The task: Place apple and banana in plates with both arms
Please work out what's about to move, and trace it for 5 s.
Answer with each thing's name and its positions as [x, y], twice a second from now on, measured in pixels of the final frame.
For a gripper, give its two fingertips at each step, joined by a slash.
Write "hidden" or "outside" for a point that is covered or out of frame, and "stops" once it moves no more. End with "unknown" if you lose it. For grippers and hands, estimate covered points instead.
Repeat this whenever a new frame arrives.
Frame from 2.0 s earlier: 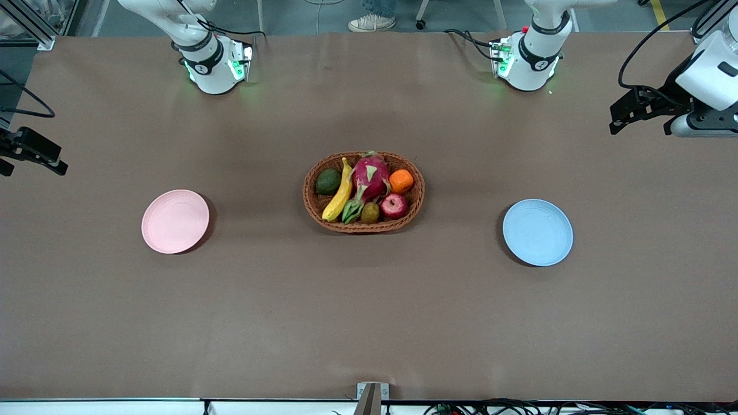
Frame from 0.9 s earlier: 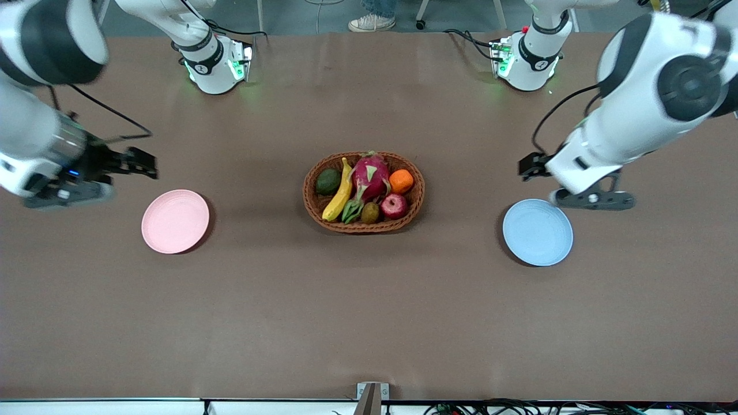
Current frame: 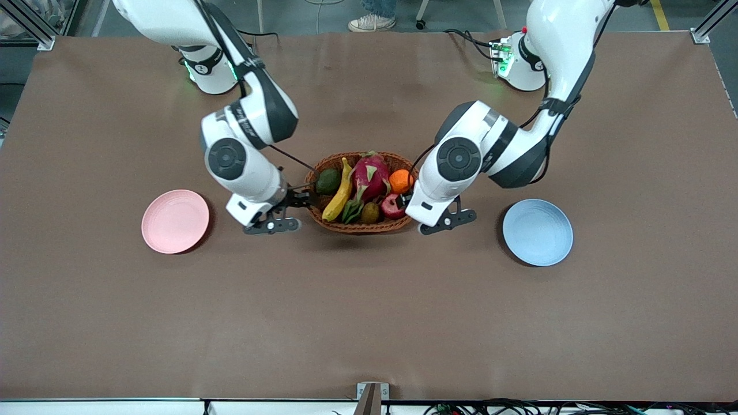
yellow banana: [339, 193] [339, 193] [339, 193] [339, 193] [339, 193] [339, 193] [339, 193] [339, 192] [340, 192] [343, 191] [324, 188]
red apple: [394, 206] hidden hidden hidden hidden hidden [485, 224] [513, 224] [547, 224] stops
robot's left gripper: [407, 204]/[440, 195] [383, 208]/[412, 196] [376, 207]/[404, 195] [378, 209]/[405, 197] [381, 209]/[403, 199] [389, 214]/[411, 202] [440, 224]/[465, 212] [504, 226]/[531, 219] [538, 224]/[563, 219] [534, 221]/[558, 217] [532, 226]/[555, 222]
robot's right gripper: [278, 210]/[308, 207] [302, 212]/[329, 210] [318, 207]/[341, 206] [319, 208]/[341, 207] [322, 206]/[343, 206] [322, 207]/[342, 207] [322, 207]/[343, 208] [323, 207]/[343, 208] [328, 207]/[342, 208] [332, 210]/[345, 210] [319, 206]/[333, 206]

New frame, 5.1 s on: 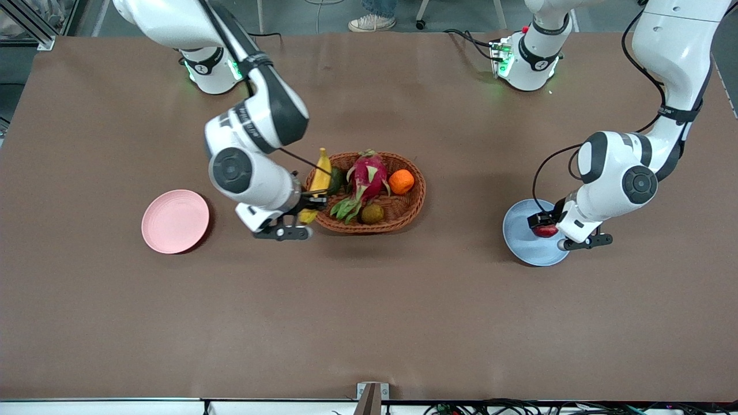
yellow banana: [317, 187] [216, 211] [172, 218] [171, 214] [177, 215] [183, 217] stops
red apple: [544, 225] [538, 224] [533, 223] [529, 222] stops
robot's left gripper: [531, 225]/[554, 222] [527, 228]/[556, 225] [553, 229]/[587, 225] [576, 230]/[613, 224] [605, 208]/[646, 201] [616, 170]/[663, 164] [608, 153]/[657, 147] [604, 144]/[653, 141] stops
robot's right gripper: [305, 207]/[320, 207] [193, 239]/[208, 237] [152, 237]/[167, 234] [158, 231]/[171, 229] [153, 232]/[176, 228] [86, 217]/[127, 213] [37, 202]/[86, 203] outside/[51, 201] outside/[46, 182] [6, 165]/[57, 168] [12, 161]/[62, 163]

